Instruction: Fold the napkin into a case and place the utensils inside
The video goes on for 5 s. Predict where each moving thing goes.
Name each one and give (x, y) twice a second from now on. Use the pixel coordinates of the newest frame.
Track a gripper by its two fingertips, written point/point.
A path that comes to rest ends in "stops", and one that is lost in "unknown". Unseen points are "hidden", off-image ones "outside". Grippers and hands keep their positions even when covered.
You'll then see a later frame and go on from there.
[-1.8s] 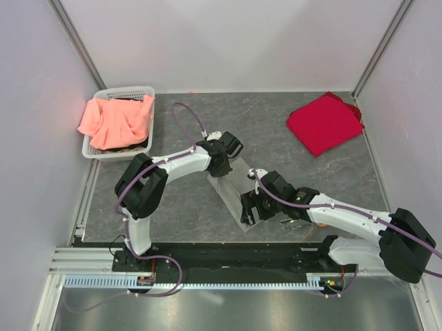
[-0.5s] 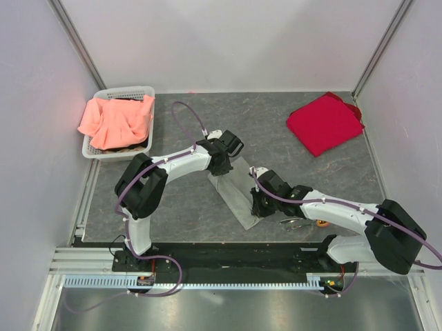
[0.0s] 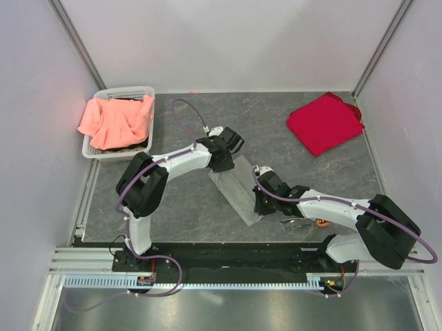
robot's left gripper: (222, 170)/(228, 168) (222, 159)/(225, 159) (220, 166)/(220, 166) (223, 164)/(223, 164) (229, 164)/(230, 164) (230, 168)/(230, 168) (232, 161)/(232, 161) (224, 147)/(225, 147) (223, 162)/(223, 162) (226, 167)/(226, 167) (227, 166)/(227, 166)
robot's right gripper: (256, 210)/(256, 210) (255, 207)/(255, 207) (255, 207)/(255, 207) (255, 207)/(255, 207) (257, 203)/(257, 203) (259, 202)/(259, 202) (257, 201)/(257, 201) (248, 191)/(263, 188) (222, 178)/(222, 178) (222, 184)/(222, 184) (226, 192)/(226, 192)

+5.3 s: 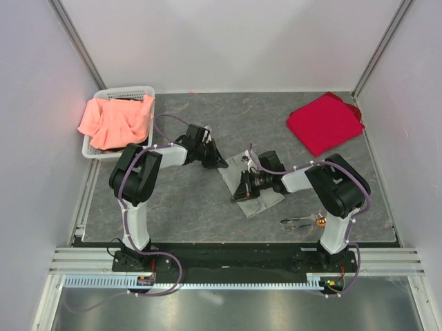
grey cloth napkin: (249, 183) (250, 183) (250, 183) (249, 183) (246, 189) (243, 196) (241, 202) (238, 202) (235, 202) stops
robot's left gripper: (227, 166)/(227, 166) (227, 165)/(227, 165) (227, 165)/(227, 165) (221, 161)/(224, 159) (217, 184)/(222, 183) (220, 208)/(229, 210) (235, 205)/(243, 206) (240, 205)/(252, 207) (249, 213)/(263, 219) (241, 216)/(256, 221) (248, 220)/(248, 220)
robot's right gripper: (232, 200)/(232, 200) (239, 212)/(239, 212) (245, 217)/(245, 217) (251, 184)/(251, 184) (234, 208)/(234, 208) (257, 180)/(265, 181) (258, 199)/(268, 201) (254, 207)/(255, 207) (250, 203)/(251, 204) (252, 199)/(253, 201) (251, 199)/(259, 207)

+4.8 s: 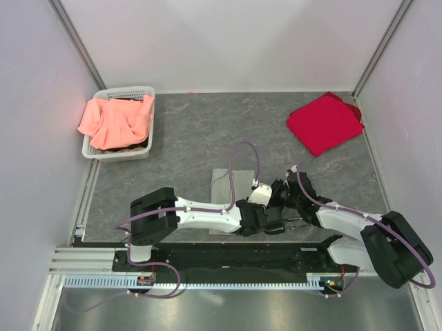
grey cloth napkin: (233, 202) (233, 205) (234, 206) (235, 206) (235, 208) (234, 208) (233, 208) (236, 210) stops
robot's left gripper: (247, 219)/(249, 220) (248, 222)/(248, 222) (247, 223)/(248, 223) (252, 223)/(261, 227) (254, 229)/(261, 232) (254, 229)/(260, 232) (249, 232)/(257, 235) (254, 232)/(254, 232) (252, 228)/(252, 228) (252, 227)/(252, 227) (255, 225)/(255, 225)
robot's right gripper: (251, 200)/(254, 204) (248, 195)/(261, 202) (247, 194)/(257, 199) (263, 194)/(275, 200) (271, 198)/(284, 204) (271, 198)/(284, 204) (271, 198)/(284, 205) (268, 198)/(281, 205) (258, 194)/(271, 201) (254, 192)/(261, 197) (256, 194)/(256, 194)

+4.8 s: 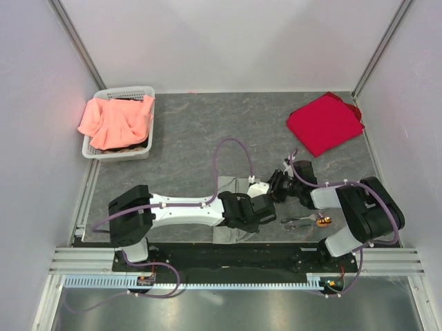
grey cloth napkin: (236, 210) (238, 210) (241, 208) (242, 206) (242, 205) (243, 203) (241, 203) (239, 202) (238, 201) stops
robot's left gripper: (253, 227)/(253, 227) (240, 207)/(243, 207) (233, 192)/(233, 192) (239, 189)/(239, 189) (238, 189)/(238, 189) (227, 197)/(227, 197) (231, 197)/(231, 197) (230, 198)/(230, 198) (224, 195)/(224, 195) (222, 198)/(222, 198) (222, 198)/(222, 198)
robot's right gripper: (255, 193)/(257, 195) (255, 192)/(255, 192) (254, 187)/(254, 187) (243, 185)/(243, 185) (243, 181)/(243, 181) (243, 181)/(243, 181) (235, 183)/(235, 183) (231, 182)/(231, 182) (231, 183)/(231, 183) (229, 186)/(229, 186) (225, 188)/(225, 188)

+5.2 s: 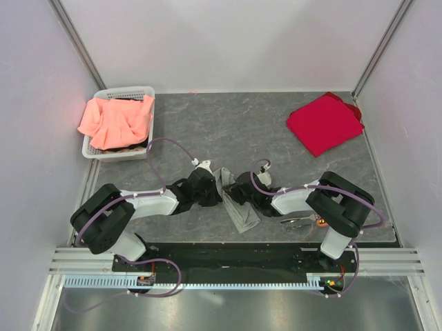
grey cloth napkin: (235, 200) (231, 199) (231, 198) (229, 198) (228, 198) (227, 197) stops
robot's left gripper: (221, 199)/(221, 199) (209, 184)/(209, 184) (208, 183)/(208, 183) (202, 174)/(202, 174) (215, 173)/(215, 173) (213, 182)/(213, 182) (210, 181)/(210, 181) (210, 175)/(211, 175) (201, 168)/(212, 165) (199, 173)/(210, 170) (196, 173)/(206, 171)
robot's right gripper: (225, 188)/(225, 188) (221, 187)/(221, 187) (215, 187)/(216, 187) (206, 190)/(218, 188) (211, 189)/(215, 188) (221, 184)/(225, 184) (234, 215)/(234, 215) (227, 197)/(227, 197) (230, 203)/(232, 203) (211, 183)/(216, 182) (210, 186)/(216, 185)

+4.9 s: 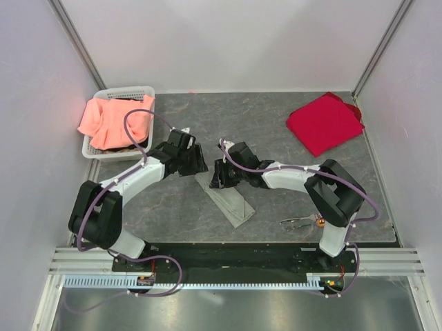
grey cloth napkin: (224, 197) (224, 197) (230, 201) (229, 201) (229, 202) (231, 203) stops
robot's left gripper: (195, 172)/(207, 169) (200, 174)/(200, 174) (208, 177)/(208, 177) (210, 173)/(210, 173) (205, 177)/(209, 172) (209, 183)/(212, 182) (205, 186)/(209, 185) (207, 184)/(209, 184) (206, 183)/(206, 183) (206, 181)/(206, 181) (204, 186)/(204, 186)
robot's right gripper: (211, 186)/(216, 185) (208, 182)/(214, 180) (207, 180)/(214, 176) (210, 181)/(213, 179) (215, 181)/(215, 181) (216, 181)/(216, 181) (216, 182)/(216, 182) (215, 181)/(215, 181) (214, 182)/(214, 182) (213, 184)/(213, 184) (208, 190)/(208, 190)

